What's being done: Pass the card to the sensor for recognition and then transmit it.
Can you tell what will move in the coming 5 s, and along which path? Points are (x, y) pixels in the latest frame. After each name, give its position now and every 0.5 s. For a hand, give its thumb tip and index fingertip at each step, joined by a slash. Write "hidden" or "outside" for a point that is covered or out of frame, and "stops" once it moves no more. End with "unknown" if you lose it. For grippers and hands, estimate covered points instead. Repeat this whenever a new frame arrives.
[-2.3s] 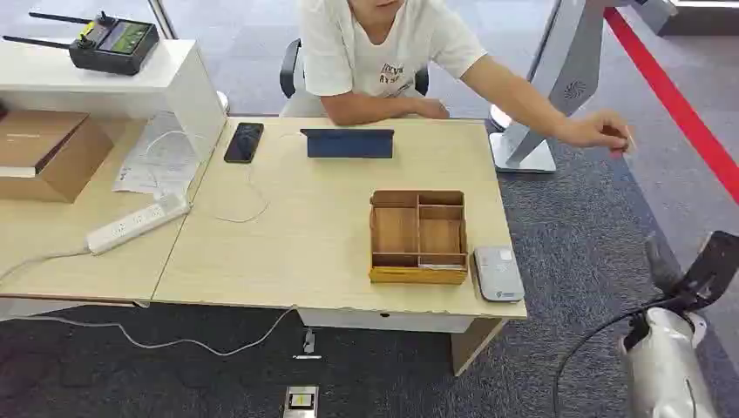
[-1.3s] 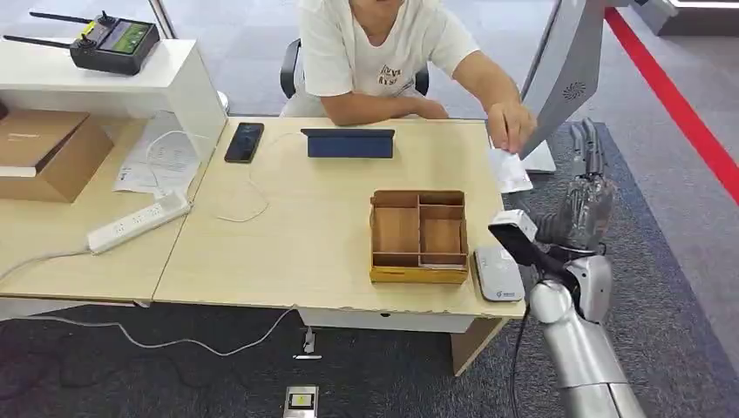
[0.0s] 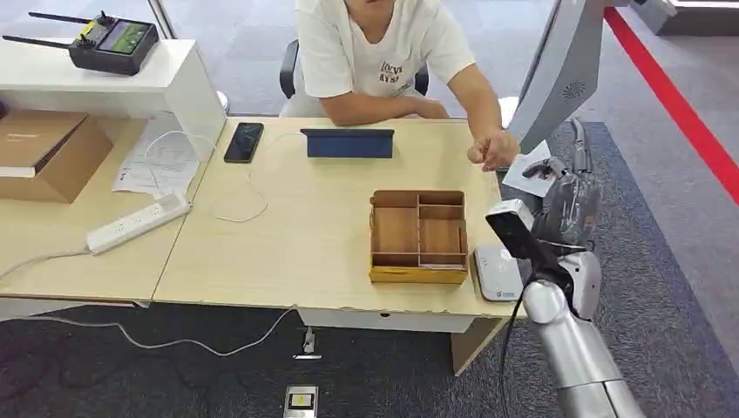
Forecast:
white ID card: (530, 170) (528, 192) (526, 223) (511, 245) (496, 254) (489, 249) (496, 212) (486, 180) (464, 151) (451, 141) (450, 154)
five-fingered robot hand: (527, 177)/(543, 167) (524, 191)/(536, 179) (521, 218)/(529, 206) (506, 239)/(512, 227) (493, 249)/(499, 237) (487, 246)/(493, 234) (493, 210)/(501, 199) (484, 181)/(490, 169) (465, 156)/(467, 143) (447, 150)/(458, 115) (438, 181)/(464, 115)
human hand on the left: (436, 104)/(448, 115) (433, 106)/(444, 115) (433, 106)/(443, 115) (432, 106)/(443, 115) (432, 106)/(442, 115) (432, 106)/(443, 115) (433, 106)/(444, 115) (431, 106)/(442, 115) (428, 106)/(439, 115) (428, 107)/(439, 116) (418, 102)/(424, 113)
human hand on the right: (472, 157)/(486, 166) (469, 191)/(479, 192) (468, 197)/(477, 198) (467, 198)/(476, 200) (466, 199)/(476, 201) (466, 198)/(476, 200) (466, 191)/(477, 192) (458, 170)/(467, 172) (443, 140)/(451, 146) (439, 128)/(447, 136) (445, 147)/(455, 156)

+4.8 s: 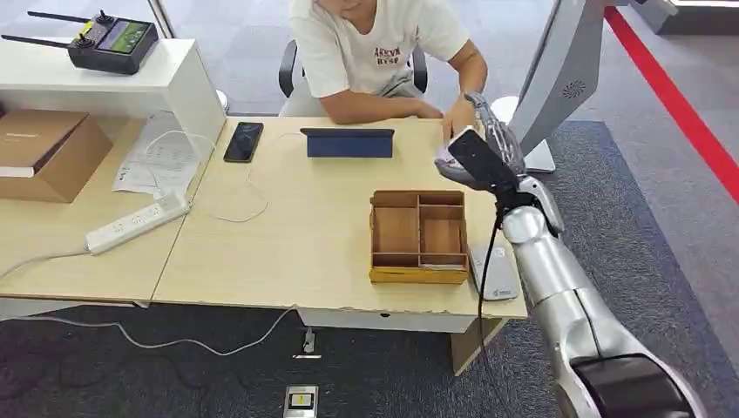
five-fingered robot hand: (436, 163)/(465, 96) (440, 209)/(463, 144) (446, 227)/(455, 166) (453, 246)/(447, 188) (442, 263)/(432, 206) (435, 273)/(430, 210) (434, 279)/(426, 226) (434, 280)/(424, 230) (442, 277)/(437, 227) (452, 274)/(454, 224) (454, 274)/(457, 223)
human hand on the left: (432, 107)/(443, 117) (397, 94)/(394, 109) (386, 100)/(387, 112) (374, 106)/(381, 116) (404, 93)/(404, 107) (411, 104)/(418, 114) stops
human hand on the right: (446, 137)/(455, 144) (445, 161)/(456, 174) (440, 156)/(457, 171) (436, 151)/(457, 168) (435, 154)/(464, 176) (434, 157)/(463, 183) stops

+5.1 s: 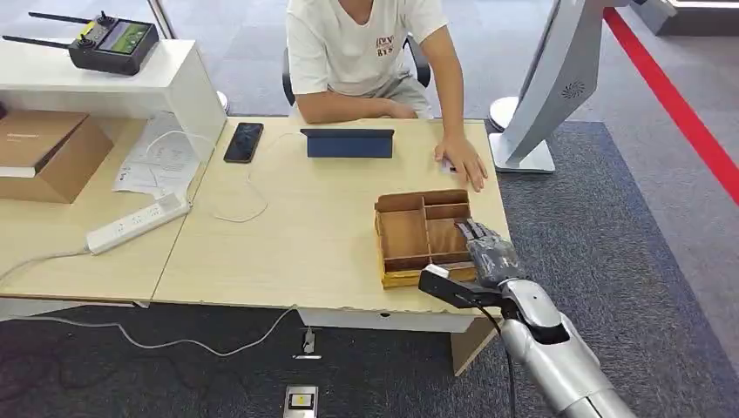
orange picture card: (454, 263) (454, 263) (453, 261) (456, 255) (460, 249) (463, 227) (455, 175) (435, 136) (431, 135) (437, 148) (443, 162)
five-fingered robot hand: (454, 274)/(457, 223) (453, 274)/(456, 224) (456, 269)/(451, 246) (457, 261)/(455, 240) (458, 254)/(458, 234) (463, 231)/(461, 215) (460, 180)/(455, 165) (439, 142)/(436, 122) (465, 120)/(469, 105) (557, 77)/(581, 80) (649, 35)/(693, 55)
human hand on the left: (408, 107)/(417, 117) (408, 107)/(417, 117) (406, 107)/(416, 117) (406, 107)/(416, 117) (406, 107)/(416, 117) (407, 107)/(416, 117) (408, 107)/(417, 117) (408, 107)/(418, 117) (409, 111)/(420, 120) (408, 121)/(421, 127) (408, 130)/(423, 135)
human hand on the right: (438, 159)/(465, 186) (438, 159)/(465, 186) (438, 159)/(465, 186) (439, 155)/(467, 185) (439, 150)/(468, 185) (442, 148)/(470, 176) (440, 142)/(461, 154) (428, 129)/(439, 136) (427, 125)/(437, 134) (442, 130)/(449, 139) (456, 134)/(461, 144)

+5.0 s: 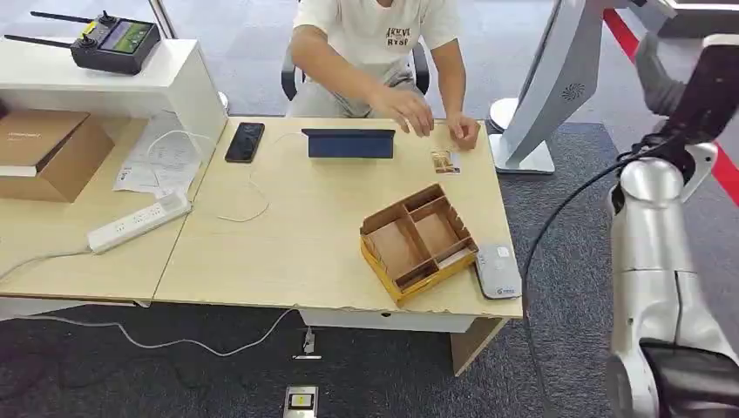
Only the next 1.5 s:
wooden compartment organizer: (417, 244) (405, 240) (403, 234) (412, 238)
five-fingered robot hand: (649, 35)/(693, 55) outside outside (704, 334)/(737, 335)
human hand on the left: (408, 130)/(423, 135) (385, 201)/(406, 208) (386, 199)/(425, 211) (400, 201)/(439, 216)
human hand on the right: (456, 134)/(461, 144) (456, 133)/(461, 143) (475, 224)/(507, 232) (480, 236)/(498, 257)

